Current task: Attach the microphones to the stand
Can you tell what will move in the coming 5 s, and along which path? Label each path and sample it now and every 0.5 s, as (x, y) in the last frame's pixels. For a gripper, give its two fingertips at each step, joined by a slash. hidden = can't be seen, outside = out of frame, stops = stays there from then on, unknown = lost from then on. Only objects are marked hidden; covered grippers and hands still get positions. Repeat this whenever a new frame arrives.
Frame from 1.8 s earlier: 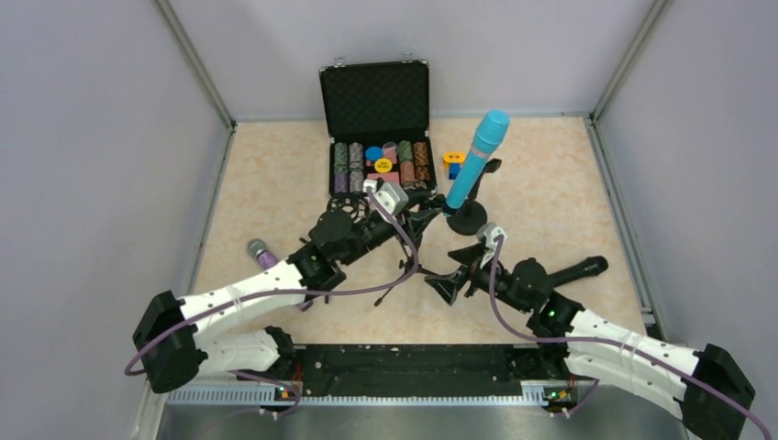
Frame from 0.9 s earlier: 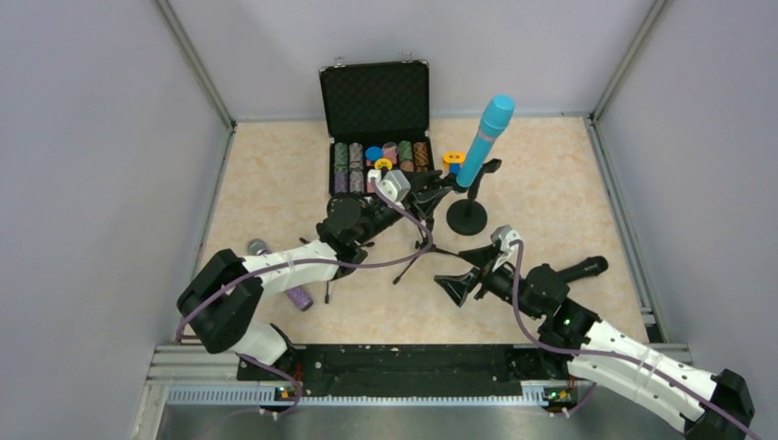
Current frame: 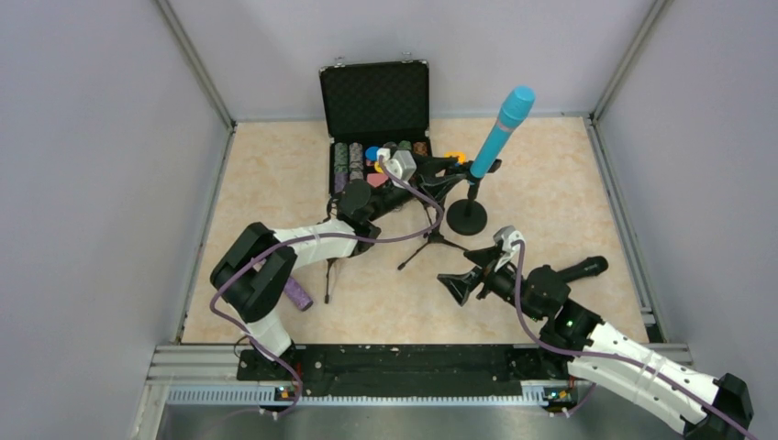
black tripod stand with ring mount: (337, 247) (337, 247) (337, 247) (337, 247) (337, 247) (337, 247) (338, 246) (339, 245) (350, 241) (365, 231) (376, 225)
robot's left gripper: (458, 159)/(465, 172) (455, 160)/(463, 173) (441, 155)/(456, 176) (428, 139)/(452, 170) (411, 151)/(436, 183) (366, 182)/(397, 205) (324, 204)/(361, 218) (316, 220)/(350, 235) (336, 218)/(349, 224) (345, 212)/(359, 215) (358, 200)/(373, 200)
robot's right gripper: (439, 274)/(463, 253) (439, 274)/(463, 253) (435, 275)/(460, 254) (435, 274)/(459, 253) (432, 277)/(455, 257) (427, 279)/(450, 259) stops

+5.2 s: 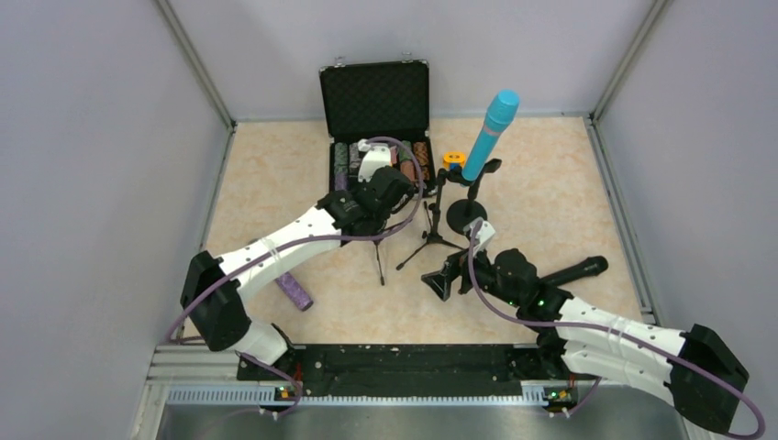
purple glitter microphone: (280, 275) (280, 275) (280, 275) (280, 275) (280, 275) (280, 275) (277, 276) (280, 271) (303, 254) (317, 252) (323, 251)
robot's left gripper: (360, 199)/(375, 200) (357, 200)/(387, 201) (358, 188)/(396, 189) (321, 187)/(356, 180) (289, 224)/(323, 208) (281, 268)/(312, 249) (281, 283)/(309, 264) (289, 286)/(305, 274) (309, 273)/(321, 266) (323, 273)/(341, 266) (314, 270)/(342, 259)

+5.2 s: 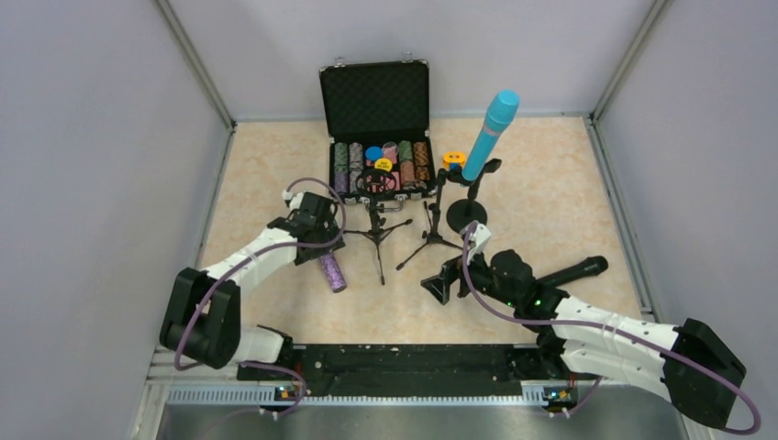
purple glitter microphone: (323, 250) (323, 250) (321, 250) (327, 241) (340, 240) (364, 255) (385, 270) (391, 270) stops
robot's left gripper: (309, 257)/(336, 246) (310, 250)/(330, 241) (313, 247)/(327, 242) (314, 230)/(328, 226) (340, 221)/(351, 223) (369, 238)/(375, 245) (399, 260)/(403, 269) (404, 256)/(407, 266) (403, 255)/(407, 265) (398, 251)/(407, 271) (406, 273)/(410, 284)
robot's right gripper: (422, 281)/(446, 262) (423, 280)/(446, 262) (423, 280)/(446, 262) (424, 281)/(447, 263) (416, 274)/(437, 254) (406, 266)/(421, 246) (389, 256)/(397, 240) (386, 250)/(389, 241) (385, 245)/(387, 239) (390, 246)/(392, 239) (391, 243)/(394, 237)

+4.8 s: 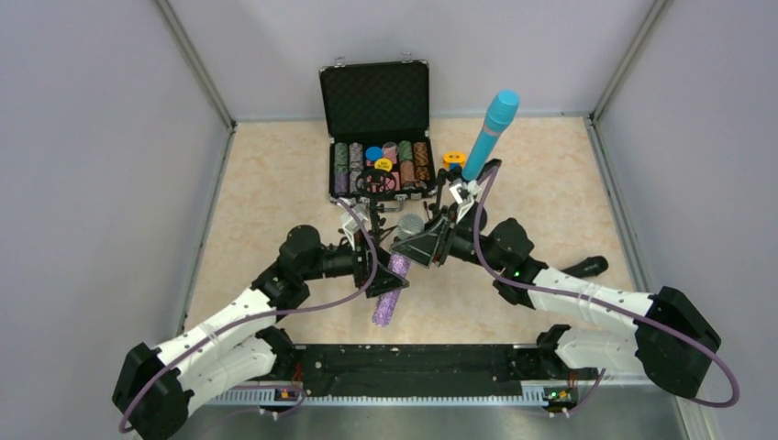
black tripod stand with ring mount: (376, 225) (376, 225) (376, 225) (376, 225) (376, 225) (376, 225) (376, 225) (376, 225) (376, 225) (372, 226) (356, 237)
purple glitter microphone: (397, 270) (394, 263) (394, 258) (395, 258) (402, 258) (408, 256) (413, 257) (416, 260) stops
robot's left gripper: (400, 263)/(409, 282) (404, 270)/(409, 279) (404, 264)/(409, 273) (406, 265)/(411, 274) (403, 254)/(413, 269) (385, 234)/(403, 245) (351, 200)/(384, 203) (340, 215)/(376, 220) (363, 207)/(395, 215) (369, 208)/(384, 211) (350, 220)/(365, 223)
robot's right gripper: (391, 245)/(393, 239) (391, 244)/(398, 231) (390, 244)/(397, 230) (385, 243)/(386, 238) (385, 245)/(388, 240) (398, 239)/(403, 232) (402, 245)/(408, 238) (404, 247)/(410, 240) stops

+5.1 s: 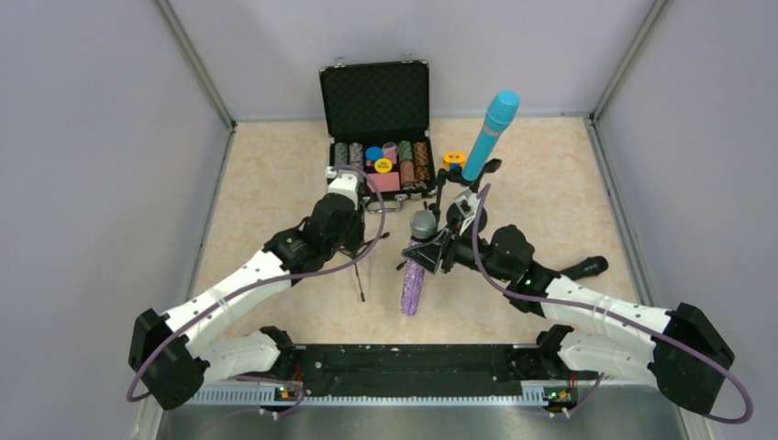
black tripod stand with ring mount: (354, 238) (357, 251) (360, 257) stops
purple glitter microphone: (417, 263) (417, 255) (419, 251) (420, 249) (421, 249) (419, 245) (397, 213) (370, 177) (366, 173) (366, 177) (366, 194)
robot's left gripper: (348, 223)/(363, 225) (348, 236)/(364, 238) (354, 244)/(370, 247) (346, 238)/(383, 245) (355, 210)/(393, 220) (344, 188)/(379, 192) (313, 205)/(343, 198) (311, 224)/(340, 214) (310, 228)/(338, 218) stops
robot's right gripper: (404, 250)/(410, 243) (404, 243)/(410, 236) (407, 239)/(414, 232) (407, 236)/(414, 228) (408, 237)/(415, 229) (404, 233)/(412, 224) (383, 201)/(391, 192) (352, 164)/(361, 155) (353, 160)/(363, 152) (351, 166)/(360, 157) (351, 194)/(358, 183)

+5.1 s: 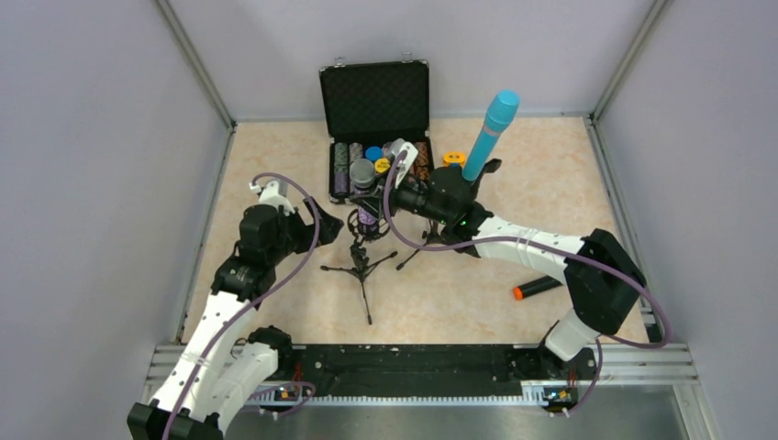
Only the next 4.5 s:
black tripod stand with ring mount: (361, 259) (361, 259) (361, 259) (361, 259) (362, 258) (359, 257) (351, 250) (335, 220) (320, 189) (302, 161)
purple glitter microphone: (366, 199) (369, 209) (371, 215) (371, 215) (372, 215) (370, 213) (359, 203) (337, 166) (316, 129) (293, 95)
robot's left gripper: (312, 230)/(341, 221) (318, 225)/(345, 222) (330, 227)/(354, 228) (342, 236)/(368, 242) (350, 241)/(380, 250) (357, 240)/(372, 245) (344, 233)/(359, 237) (333, 211)/(350, 214) (310, 170)/(327, 170) (283, 129)/(301, 127)
robot's right gripper: (351, 197)/(358, 186) (348, 208)/(365, 179) (358, 202)/(377, 171) (377, 218)/(396, 190) (381, 225)/(401, 199) (382, 223)/(403, 199) (383, 223)/(404, 199) (385, 223)/(406, 199) (385, 226)/(406, 202) (386, 230)/(407, 207)

